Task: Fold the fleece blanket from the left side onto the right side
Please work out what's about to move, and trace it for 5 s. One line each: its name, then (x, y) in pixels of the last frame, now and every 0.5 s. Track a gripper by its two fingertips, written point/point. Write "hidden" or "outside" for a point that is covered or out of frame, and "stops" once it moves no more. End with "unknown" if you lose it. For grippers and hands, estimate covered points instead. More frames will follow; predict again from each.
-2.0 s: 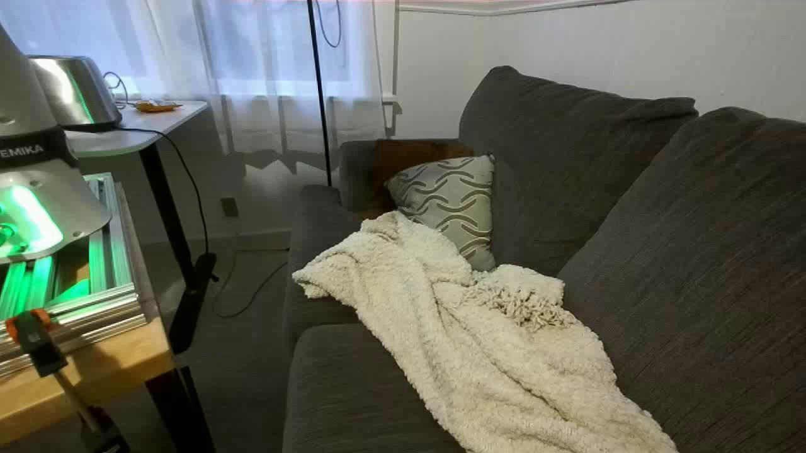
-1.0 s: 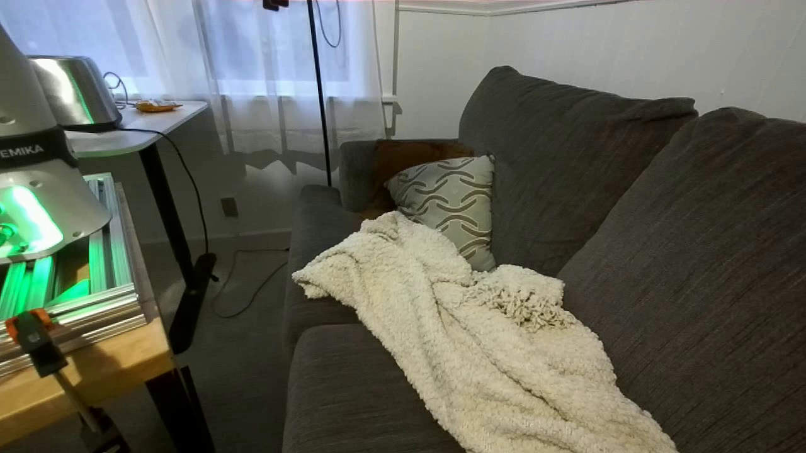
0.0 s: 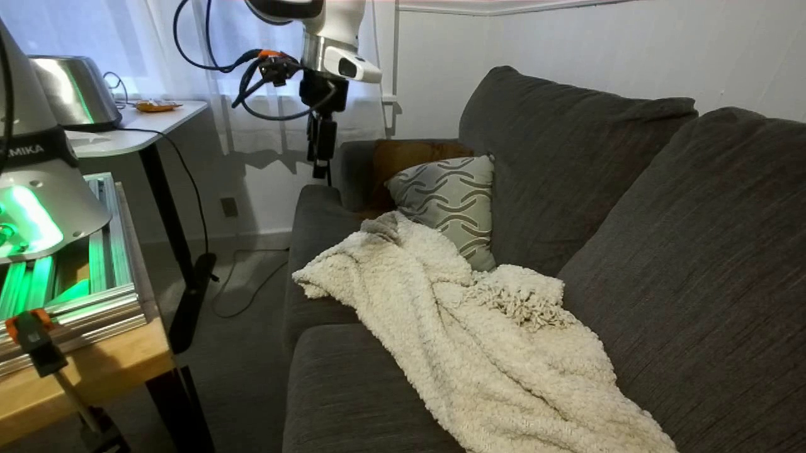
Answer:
cream fleece blanket: (485, 344) (485, 344) (485, 344) (485, 344) (485, 344) (485, 344) (485, 344) (485, 343) (488, 338) (491, 324) (498, 300)
gripper: (319, 177)/(314, 162) (323, 196)/(317, 179) (324, 195)/(319, 179) (353, 205)/(346, 189) (372, 227)/(366, 211) (376, 244)/(372, 226) (374, 256)/(371, 244) (376, 254)/(376, 252) (391, 232)/(390, 231) (421, 168)/(421, 166) (469, 96)/(470, 94)

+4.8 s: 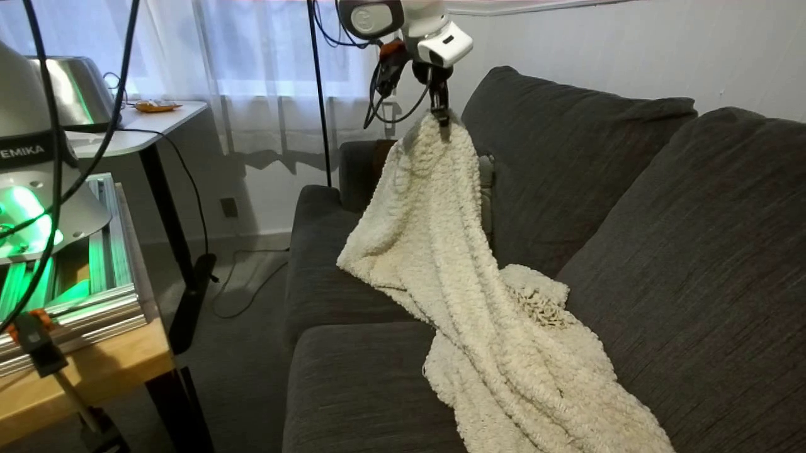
cream fleece blanket: (491, 313) (510, 282) (540, 263) (565, 248) (575, 250) (614, 265) (656, 317) (622, 352) (577, 384) stops
gripper: (445, 126)/(445, 124) (523, 51)/(524, 48) outside outside outside outside outside outside outside outside outside

